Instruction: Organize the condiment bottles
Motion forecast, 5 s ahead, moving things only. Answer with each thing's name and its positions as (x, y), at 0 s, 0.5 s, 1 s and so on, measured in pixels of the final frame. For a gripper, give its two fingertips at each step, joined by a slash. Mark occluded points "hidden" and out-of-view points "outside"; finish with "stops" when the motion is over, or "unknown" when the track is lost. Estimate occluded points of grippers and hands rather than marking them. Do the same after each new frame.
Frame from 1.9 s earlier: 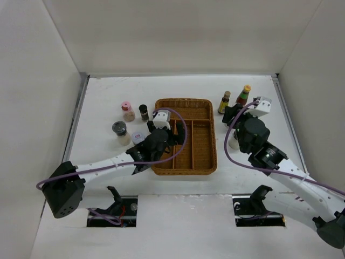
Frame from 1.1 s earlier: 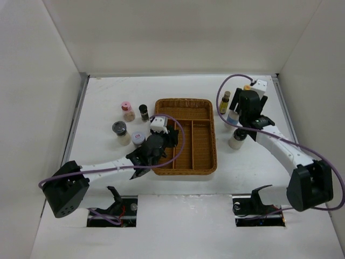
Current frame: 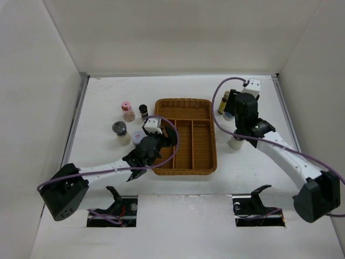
silver-lidded jar with blue label: (230, 110) (195, 102) (184, 105) stops
small yellow-label bottle: (224, 103) (224, 103) (224, 103) (224, 103) (224, 103) (224, 103) (224, 103) (223, 96) (211, 99) (200, 107) (199, 108)
robot's left gripper: (163, 128)/(177, 129) (154, 127)/(168, 127) (145, 125)/(158, 124) (144, 125)/(157, 123) (145, 125)/(157, 124) (146, 127)/(159, 125) (146, 127)/(159, 125) (148, 127)/(161, 126) stops
robot's right gripper: (230, 100)/(243, 103) (192, 92)/(205, 91) (178, 101)/(190, 99) (177, 101)/(190, 99) (183, 92)/(198, 90) (222, 87)/(235, 90) (223, 94)/(230, 95) (226, 90)/(232, 90) (204, 92)/(210, 92) (200, 100)/(205, 100) (195, 100)/(207, 99)

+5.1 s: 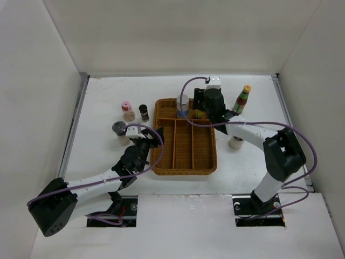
red sauce bottle with yellow cap: (241, 100) hidden (241, 100) (241, 100) (243, 99) (229, 98) (212, 117) (203, 125) (200, 125) stops
robot's left gripper: (148, 128)/(162, 127) (149, 128)/(162, 127) (149, 128)/(162, 127) (149, 128)/(162, 127) (149, 128)/(162, 127) (149, 128)/(162, 127) (149, 124)/(162, 122) (139, 112)/(153, 108) (133, 108)/(148, 102) (123, 102)/(136, 96) (116, 103)/(130, 96)
robot's right gripper: (195, 99)/(208, 98) (225, 83)/(228, 84) (243, 88)/(255, 92) (244, 85)/(252, 88) (246, 86)/(253, 88) (237, 78)/(245, 79) (212, 102)/(219, 101) (202, 111)/(210, 110) (196, 112)/(203, 111) (191, 108)/(207, 106) (195, 117)/(212, 114)

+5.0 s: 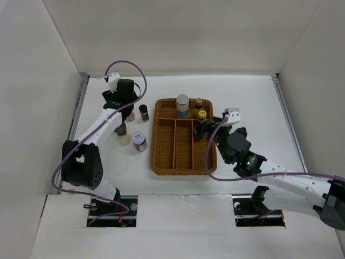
pink-capped spice jar: (128, 111) (128, 111) (128, 108) (135, 76) hidden hidden hidden (167, 107) stops
robot's left gripper: (117, 104)/(130, 97) (118, 110)/(130, 105) (121, 107)/(129, 103) (130, 78)/(140, 73) (157, 94)/(167, 92) (162, 105)/(171, 104) (157, 107)/(172, 105) (136, 101)/(148, 97) (138, 110)/(148, 107) (140, 106)/(148, 104) (156, 111)/(165, 110)

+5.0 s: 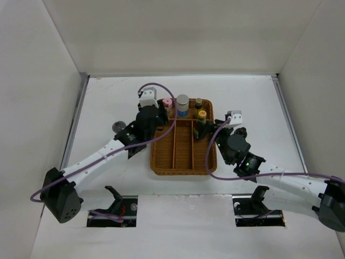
glass grinder with grey top: (121, 133) (121, 133) (121, 133) (121, 133) (121, 133) (121, 133) hidden hidden hidden (137, 117) (156, 122)
robot's left gripper: (156, 111)/(165, 111) (161, 121)/(170, 121) (162, 120)/(170, 120) (161, 120)/(169, 120) (162, 121)/(170, 121) (153, 115)/(170, 113) (113, 125)/(131, 118) (112, 132)/(130, 125) (114, 130)/(127, 124) (125, 113)/(140, 110) (161, 119)/(176, 121)

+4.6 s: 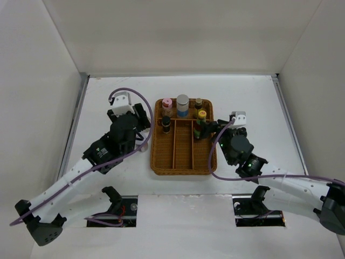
glass grinder with grey top: (141, 119) (159, 122) (176, 125) (184, 127) stops
robot's left gripper: (129, 114)/(144, 111) (165, 120)/(180, 122) (175, 118)/(189, 119) (177, 119)/(190, 120) (175, 119)/(192, 121) (167, 113)/(186, 114) (129, 135)/(149, 133) (131, 139)/(146, 137) (131, 137)/(144, 135) (143, 128)/(158, 128) (158, 136)/(172, 138)
robot's right gripper: (201, 120)/(217, 119) (205, 118)/(221, 118) (209, 118)/(225, 118) (209, 118)/(225, 118) (209, 117)/(225, 118) (209, 117)/(225, 118) (208, 118)/(224, 118) (207, 118)/(223, 119) (207, 118)/(223, 119) (209, 117)/(225, 117) (229, 116)/(239, 118)

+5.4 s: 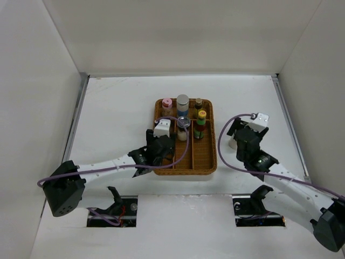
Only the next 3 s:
white bottle with black cap: (238, 138) (238, 138) (236, 138) (227, 140) (205, 146) (203, 150) (203, 150)
robot's left gripper: (157, 139)/(171, 141) (149, 127)/(169, 127) (148, 126)/(167, 126) (145, 125)/(165, 124) (133, 126)/(153, 121) (126, 128)/(145, 121) (129, 126)/(148, 118)
robot's right gripper: (235, 123)/(252, 128) (237, 129)/(253, 135) (232, 130)/(247, 135) (224, 129)/(237, 131) (197, 145)/(209, 142) (196, 144)/(214, 140) (218, 122)/(235, 126)

